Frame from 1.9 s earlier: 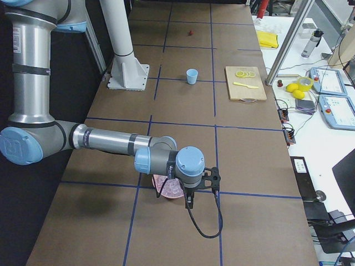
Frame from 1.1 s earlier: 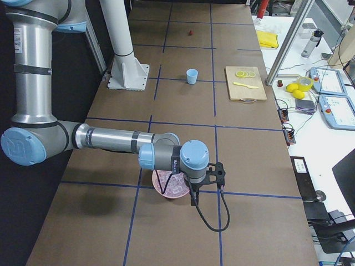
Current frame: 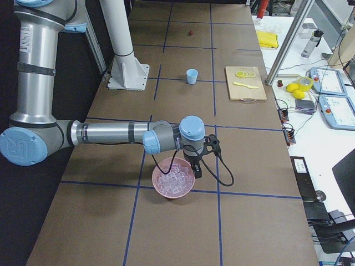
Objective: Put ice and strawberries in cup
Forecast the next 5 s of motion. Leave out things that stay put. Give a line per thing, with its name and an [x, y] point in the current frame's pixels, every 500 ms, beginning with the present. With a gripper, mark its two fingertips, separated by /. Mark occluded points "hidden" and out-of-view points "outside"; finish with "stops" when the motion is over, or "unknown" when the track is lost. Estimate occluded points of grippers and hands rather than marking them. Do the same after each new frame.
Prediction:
robot's right gripper: [191, 157]/[197, 175] [180, 158]/[187, 175] [178, 162]/[184, 177] [178, 166]/[184, 179] [176, 167]/[182, 179] [175, 169]/[181, 181] [175, 170]/[180, 181] stops

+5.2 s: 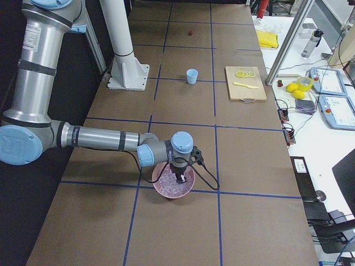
clear ice cube: [183, 182] [184, 180] [186, 178] [188, 171] [199, 143] [212, 106] [204, 78] [195, 70] [192, 67] [192, 68] hidden
robot's right gripper: [174, 172]/[178, 181] [175, 175]/[177, 179] [177, 172]/[179, 176] [181, 161]/[183, 165] [195, 134]/[196, 138] [208, 100]/[209, 103] [201, 75]/[202, 78] [192, 66]/[192, 68] stops

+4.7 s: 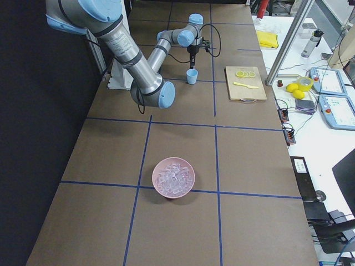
robot's right gripper: [191, 66]/[191, 68] [191, 66]/[192, 69] [191, 63]/[192, 69] [196, 62]/[197, 71] [201, 74]/[202, 84] [196, 91]/[200, 102] [191, 112]/[197, 124] [180, 130]/[187, 144] [173, 148]/[180, 163] [171, 155]/[177, 169] [169, 162]/[174, 171]

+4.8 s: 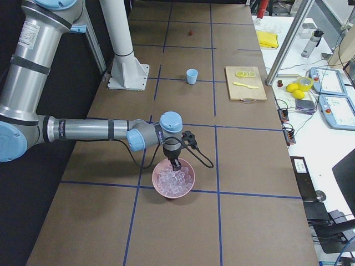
robot's right gripper: [170, 160]/[175, 169] [168, 165]/[173, 174] [168, 167]/[173, 176] [167, 169]/[172, 178] [167, 171]/[171, 180] [167, 171]/[171, 180] [167, 171]/[171, 180] [166, 171]/[171, 180] [166, 171]/[170, 179] [167, 173]/[169, 178] [168, 168]/[169, 171]

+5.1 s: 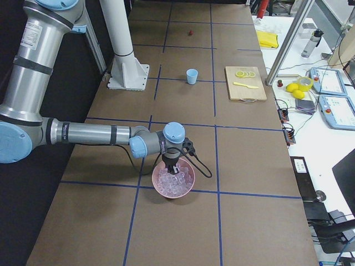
clear ice cube: [175, 174] [187, 144] [198, 115] [203, 93] [201, 79] [199, 69] [195, 70] [193, 70] hidden hidden hidden
robot's right gripper: [168, 164]/[170, 167] [178, 140]/[180, 143] [195, 111]/[197, 114] [199, 84]/[200, 87] [199, 69]/[199, 72] [195, 67]/[195, 69] [192, 68]/[193, 70] [192, 69]/[192, 71] [192, 65]/[193, 72] [197, 64]/[198, 73] [202, 80]/[203, 90]

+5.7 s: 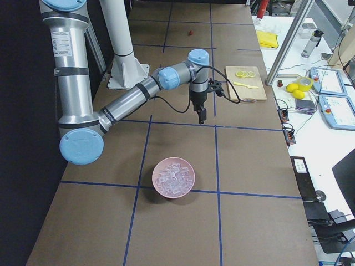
robot's right gripper: [196, 111]/[201, 123] [188, 134]/[195, 148] [181, 152]/[190, 168] [178, 170]/[186, 186] [175, 174]/[182, 189] [172, 176]/[178, 189] [170, 178]/[176, 190] [170, 180]/[175, 190] [170, 181]/[175, 190] [171, 182]/[174, 188] [174, 174]/[176, 178]

